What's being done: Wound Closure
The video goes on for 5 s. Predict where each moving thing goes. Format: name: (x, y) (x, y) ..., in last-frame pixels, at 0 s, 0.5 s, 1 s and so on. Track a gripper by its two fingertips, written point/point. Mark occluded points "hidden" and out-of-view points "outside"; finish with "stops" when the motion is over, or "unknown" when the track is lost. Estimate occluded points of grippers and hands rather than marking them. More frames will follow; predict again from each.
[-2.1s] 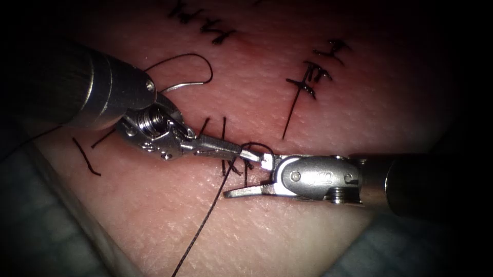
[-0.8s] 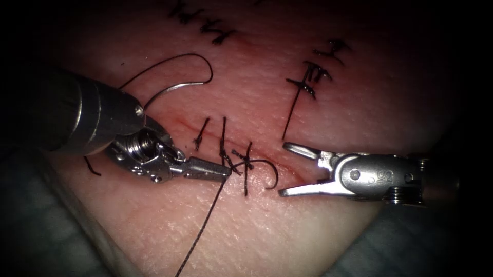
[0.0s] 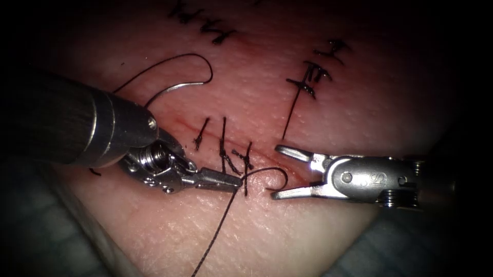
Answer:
black suture thread: (236, 189) (238, 189) (250, 183) (252, 180) (250, 179) (253, 171) (260, 158) (263, 154) (267, 151) (267, 155) (265, 162)
left gripper: (243, 181)/(240, 189) (245, 180)/(242, 187) (249, 180)/(227, 214) (246, 210)/(227, 239) (241, 248)/(232, 261) (247, 245)/(243, 252) (262, 215)/(257, 223) (269, 205)/(264, 214) (277, 194)/(271, 204) (272, 196)/(260, 217) (260, 203)/(238, 241)
right gripper: (276, 148)/(272, 195) (278, 161)/(277, 175) (285, 153)/(285, 160) (285, 148)/(285, 156) (283, 145)/(283, 153) (283, 131)/(281, 154) (286, 109)/(279, 158) (269, 120)/(264, 163) (251, 131)/(249, 168) (252, 143)/(251, 153) (260, 133)/(260, 142)

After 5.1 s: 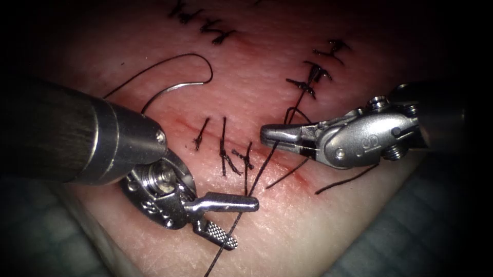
black suture thread: (264, 164) (250, 165) (236, 166) (202, 143) (158, 107) (151, 95) (165, 106) (182, 123) (197, 135) (200, 116) (195, 105)
left gripper: (258, 204)/(234, 245) (243, 211)/(226, 240) (228, 219)/(219, 235) (197, 204)/(193, 214) (146, 172)/(142, 183) (135, 159)/(132, 170) (152, 177)/(148, 188) (174, 202)/(169, 212) (192, 219)/(186, 229) (207, 174)/(200, 184) (208, 138)/(203, 149)
right gripper: (261, 131)/(261, 139) (260, 131)/(260, 141) (259, 132)/(259, 143) (264, 126)/(260, 165) (302, 120)/(294, 172) (310, 122)/(302, 171) (297, 103)/(291, 139) (281, 78)/(278, 98) (259, 59)/(258, 66) (225, 88)/(224, 95) (213, 118)/(213, 125)

